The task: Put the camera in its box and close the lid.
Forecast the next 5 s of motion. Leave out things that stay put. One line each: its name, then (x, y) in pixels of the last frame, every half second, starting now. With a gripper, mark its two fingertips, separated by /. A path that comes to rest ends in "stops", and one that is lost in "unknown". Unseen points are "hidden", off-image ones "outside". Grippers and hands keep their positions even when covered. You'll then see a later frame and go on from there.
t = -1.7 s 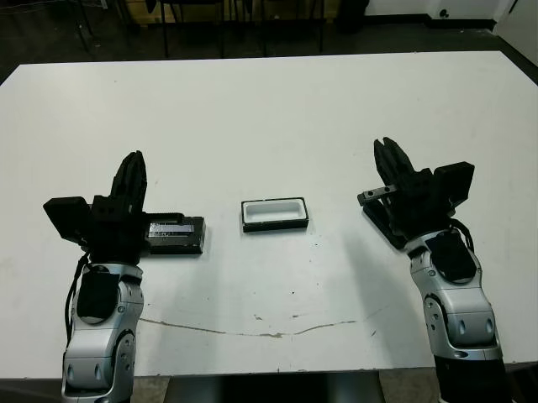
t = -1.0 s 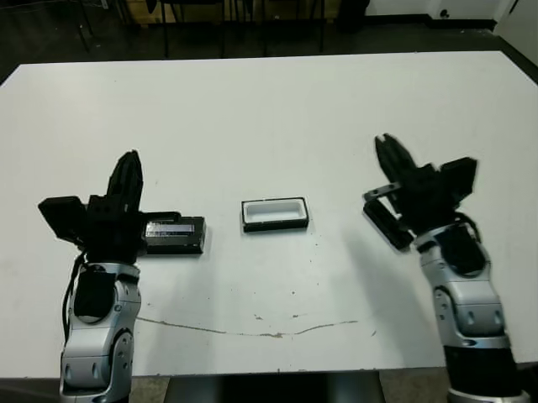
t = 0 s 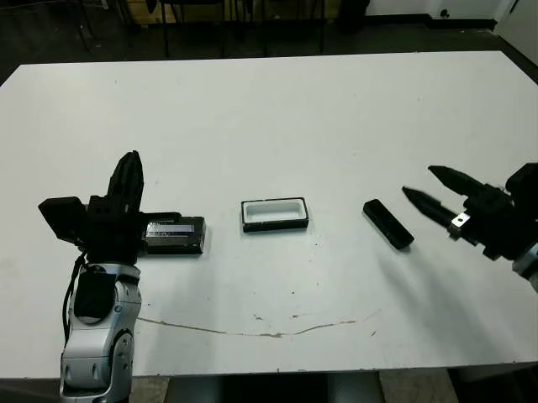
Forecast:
small black camera: (388, 224) (388, 224) (388, 224) (388, 224) (388, 224) (388, 224) (386, 222) (384, 218) stops
right gripper: (403, 187)/(428, 167) (392, 208)/(426, 183) (382, 229)/(425, 199) (379, 239)/(422, 210) (379, 243)/(417, 217) (381, 244)/(405, 225) (383, 244)/(397, 233) (387, 243)/(394, 237) (393, 241)/(400, 236) (391, 249)/(406, 230) (374, 254)/(412, 224)

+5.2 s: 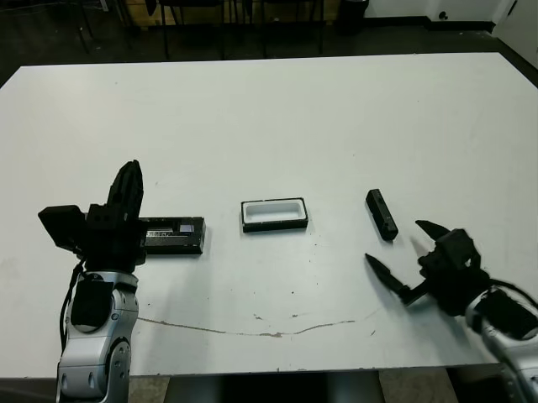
small black camera: (382, 215) (382, 215) (382, 215) (381, 215) (382, 212) (391, 198) (363, 148) (336, 126) (310, 144) (302, 165) (306, 184)
right gripper: (365, 254)/(415, 222) (359, 252)/(404, 226) (352, 250)/(393, 231) (367, 237)/(390, 229) (377, 227)/(391, 222) (387, 215)/(399, 211) (369, 165)/(378, 154) (351, 138)/(357, 124) (332, 148)/(337, 135) (326, 163)/(329, 151) (325, 181)/(329, 168)

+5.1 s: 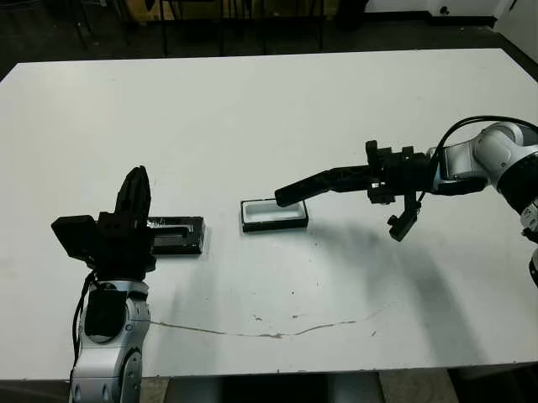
small black camera: (306, 188) (304, 186) (306, 193) (304, 196) (303, 201) (303, 204) (303, 203) (300, 205) (286, 207) (272, 208) (273, 209)
left gripper: (137, 167)/(144, 166) (137, 168)/(144, 166) (139, 170)/(145, 168) (138, 170)/(145, 169) (139, 175)/(145, 174) (137, 178)/(144, 177) (137, 179)/(144, 177) (137, 178)/(144, 177) (134, 181)/(141, 180) stops
right gripper: (324, 184)/(328, 171) (321, 181)/(324, 170) (321, 188)/(324, 176) (320, 191)/(324, 178) (320, 196)/(323, 183) (320, 201)/(323, 188) (319, 201)/(321, 189) (314, 202)/(317, 190) (300, 206)/(303, 193) (284, 207)/(286, 196) (288, 192)/(288, 182)

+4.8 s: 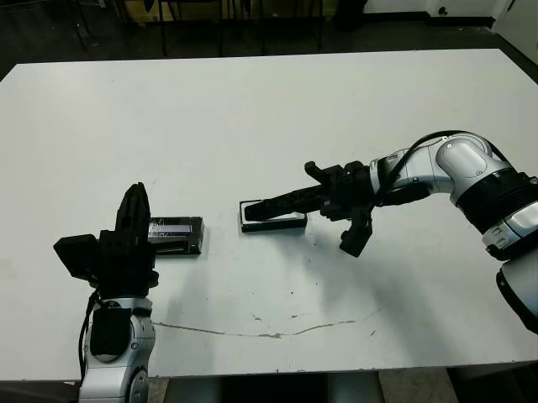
left gripper: (135, 184)/(142, 182) (133, 185)/(140, 183) (132, 183)/(139, 182) (131, 182)/(138, 181) (130, 180)/(137, 179) (130, 180)/(137, 178) (130, 179)/(136, 178) (128, 179)/(135, 178) (119, 181)/(126, 179) (111, 179)/(118, 183) (134, 174)/(143, 203)
right gripper: (283, 207)/(285, 195) (295, 168)/(292, 163) (293, 153)/(297, 137) (287, 143)/(301, 114) (274, 150)/(287, 124) (262, 176)/(264, 168) (269, 193)/(272, 185) (282, 206)/(284, 198) (322, 185)/(324, 177) (360, 153)/(367, 145) (374, 157)/(380, 151)

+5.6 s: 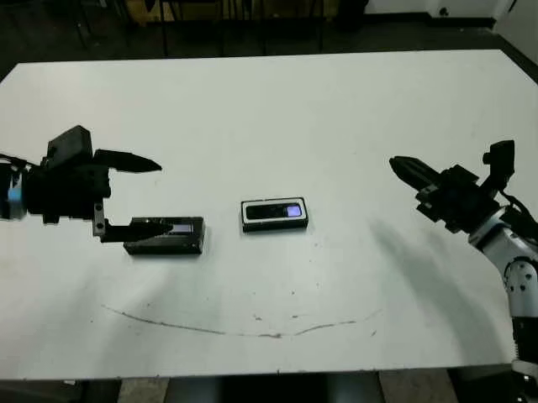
black box lid: (166, 236) (166, 236) (166, 236) (166, 236) (166, 236) (166, 236) (166, 236) (182, 231) (187, 201) (207, 176) (238, 184)
left gripper: (162, 169)/(174, 227) (173, 186)/(173, 243) (182, 201)/(171, 258) (179, 209)/(170, 262) (174, 214)/(168, 265) (166, 216)/(161, 265) (154, 218)/(154, 265) (164, 223)/(170, 255) (166, 199)/(180, 231) (182, 170)/(197, 204) (214, 178)/(226, 206)
right gripper: (390, 161)/(394, 157) (391, 165)/(395, 161) (391, 168)/(395, 164) (393, 171)/(397, 167) (397, 177)/(402, 173) (399, 176)/(404, 172) (397, 177)/(402, 174) (395, 179)/(400, 175) (384, 192)/(389, 189) (377, 193)/(382, 190) (378, 196)/(383, 192)

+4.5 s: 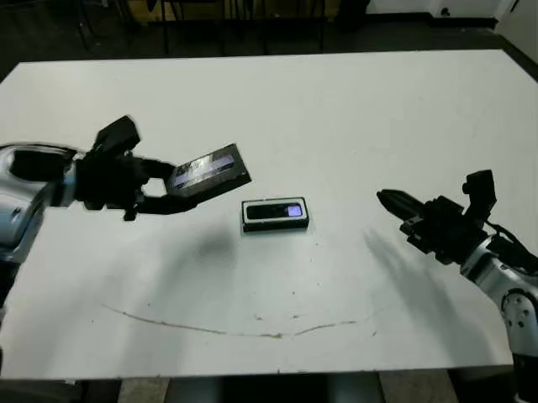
black box lid: (207, 176) (238, 184) (251, 197) (258, 201) (264, 205) (269, 207) (274, 208) (278, 210) (282, 212) (282, 212) (276, 212)
left gripper: (182, 170)/(197, 204) (214, 178)/(226, 206) (229, 193)/(236, 218) (235, 197)/(242, 222) (242, 201)/(247, 225) (247, 201)/(252, 228) (251, 202)/(258, 229) (256, 204)/(261, 230) (261, 205)/(265, 231) (262, 206)/(265, 232) (266, 202)/(267, 244)

